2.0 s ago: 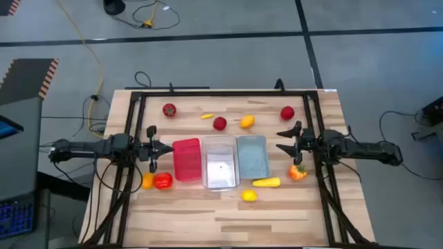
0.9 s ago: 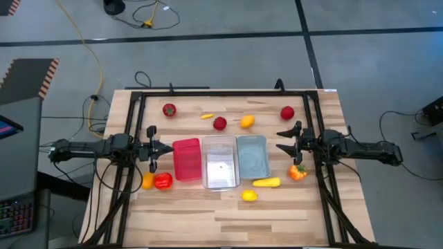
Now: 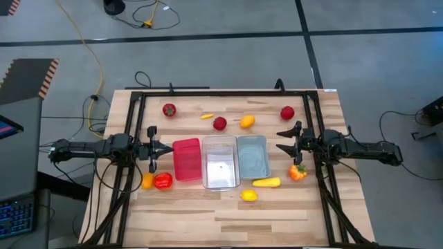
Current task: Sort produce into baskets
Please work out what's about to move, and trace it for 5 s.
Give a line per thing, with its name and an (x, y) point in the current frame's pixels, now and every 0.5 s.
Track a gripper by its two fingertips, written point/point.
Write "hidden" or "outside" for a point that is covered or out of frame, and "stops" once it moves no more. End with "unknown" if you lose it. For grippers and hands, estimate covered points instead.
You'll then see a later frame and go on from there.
robot's left gripper: (174, 150)/(174, 150) (174, 150)/(174, 150) (174, 141)/(174, 141) (170, 129)/(172, 134) (164, 117)/(167, 124) (148, 89)/(158, 94) (157, 84)/(169, 89) (166, 100)/(177, 104) (164, 102)/(176, 106) (162, 104)/(178, 109) (163, 106)/(178, 110)

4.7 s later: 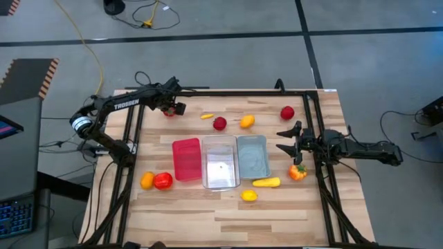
dark red fruit with green top: (169, 110) (169, 110) (169, 110) (175, 105) (186, 114) (198, 132) (210, 151) (215, 159) (215, 160) (215, 160) (222, 160)
robot's left gripper: (163, 104)/(178, 109) (163, 107)/(177, 111) (165, 108)/(177, 111) (171, 108)/(182, 111) (188, 101)/(196, 107) (211, 136)/(215, 146) (216, 152)/(220, 164) (216, 154)/(220, 165) (216, 155)/(219, 167) stops

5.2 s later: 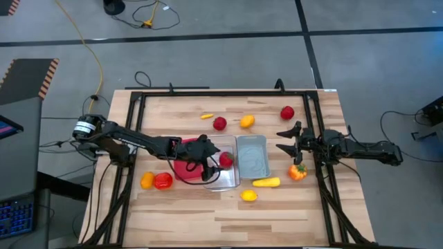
dark red fruit with green top: (226, 160) (219, 165) (219, 166) (221, 163) (222, 162) (220, 163) (220, 163) (223, 161) stops
robot's left gripper: (221, 151)/(225, 168) (225, 147)/(227, 166) (220, 138)/(223, 157) (219, 130)/(224, 147) stops
robot's right gripper: (276, 145)/(276, 134) (276, 144)/(276, 134) (282, 128)/(284, 120) (286, 120)/(289, 112) (284, 122)/(289, 111) (283, 124)/(287, 114) (281, 115)/(292, 107) (278, 111)/(290, 103) (281, 113)/(294, 107) (284, 118)/(295, 113) (279, 115)/(289, 112)

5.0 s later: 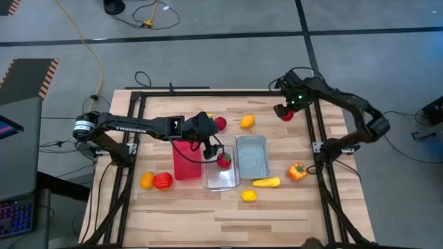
dark red fruit with green top: (287, 114) (268, 128) (249, 142) (230, 156) (227, 169) (224, 178) stops
dark red pomegranate: (219, 124) (219, 124) (219, 124) (219, 124) (219, 124) (219, 124) (219, 124) (219, 124) (219, 124) (221, 130) (222, 140)
robot's left gripper: (219, 127)/(224, 144) (217, 120)/(223, 137) (215, 115)/(222, 130) (214, 114)/(221, 130) (214, 114)/(221, 130) (215, 107)/(225, 119) (209, 105)/(221, 112) (214, 115)/(226, 122) (215, 120)/(226, 129) (217, 122)/(224, 127) (225, 111)/(230, 118)
robot's right gripper: (279, 115)/(289, 112) (255, 123)/(260, 115) (235, 152)/(235, 142) (227, 164)/(227, 153) (226, 167)/(226, 153) (242, 148)/(242, 134) (245, 138)/(246, 124) (246, 139)/(247, 125) (248, 141)/(248, 127) (256, 138)/(255, 124) (269, 133)/(273, 119)

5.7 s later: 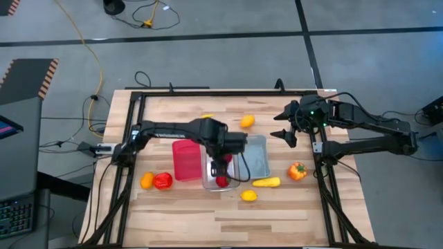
dark red fruit with green top: (221, 160) (220, 160) (228, 167) (226, 158) stops
dark red pomegranate: (225, 155) (224, 156) (216, 156) (212, 152) stops
yellow corn cob: (267, 183) (267, 183) (267, 183) (267, 183) (267, 183) (267, 183) (267, 183) (267, 183) (269, 185) (266, 174) (253, 163)
robot's left gripper: (221, 151)/(222, 162) (220, 148)/(222, 162) (218, 143)/(220, 161) (219, 137)/(219, 155) (223, 136)/(223, 154) (223, 137)/(224, 155) (223, 137)/(224, 155) (223, 137)/(224, 155) (217, 128)/(218, 147) (203, 123)/(207, 143) (179, 139)/(185, 157)
robot's right gripper: (270, 134)/(274, 119) (271, 134)/(274, 120) (278, 140)/(282, 126) (280, 161)/(281, 146) (281, 184)/(282, 167) (278, 188)/(279, 172) (276, 186)/(277, 174) (277, 185)/(278, 178) (282, 190)/(282, 183) (274, 175)/(274, 169) (259, 168)/(260, 160)

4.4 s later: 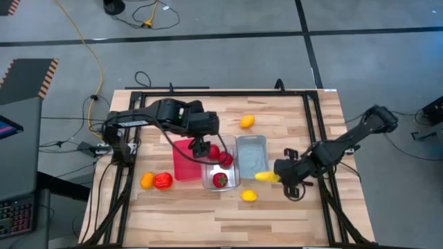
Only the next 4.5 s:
yellow corn cob: (269, 177) (253, 164) (251, 157) (251, 156) (252, 158) stops
bright red tomato: (163, 181) (163, 181) (163, 181) hidden hidden hidden hidden hidden hidden (190, 175)
robot's left gripper: (206, 122)/(209, 142) (185, 136)/(190, 155) (169, 151)/(176, 168) (165, 163)/(170, 181) (161, 170)/(164, 187) (160, 173)/(163, 189) (163, 175)/(168, 190) (164, 174)/(170, 189) (162, 180)/(167, 191) (180, 173)/(184, 186)
robot's right gripper: (277, 180)/(278, 173) (260, 169)/(261, 161) (258, 163)/(260, 155) (257, 161)/(260, 151) stops

